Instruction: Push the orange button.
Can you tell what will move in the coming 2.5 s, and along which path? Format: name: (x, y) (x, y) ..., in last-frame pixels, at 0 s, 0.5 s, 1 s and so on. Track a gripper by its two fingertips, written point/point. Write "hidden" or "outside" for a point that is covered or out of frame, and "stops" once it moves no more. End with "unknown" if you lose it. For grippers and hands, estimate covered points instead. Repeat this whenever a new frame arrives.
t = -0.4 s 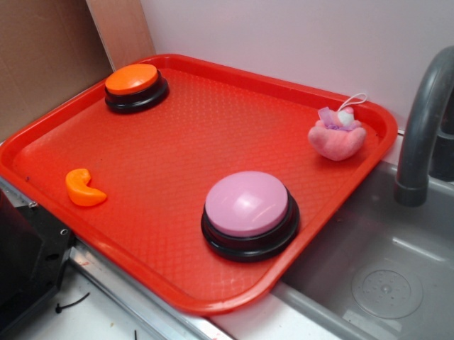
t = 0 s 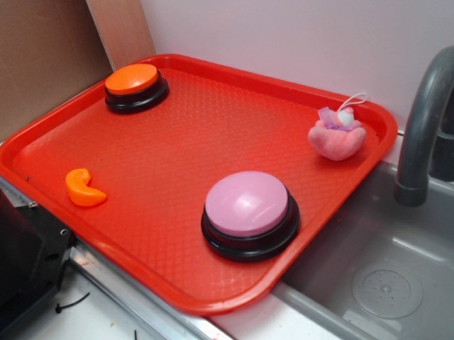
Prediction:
robot's right gripper: outside (75, 0)/(116, 6) (112, 31)/(158, 27) (122, 65)/(166, 62) (123, 76)/(164, 75) (111, 71)/(153, 72)

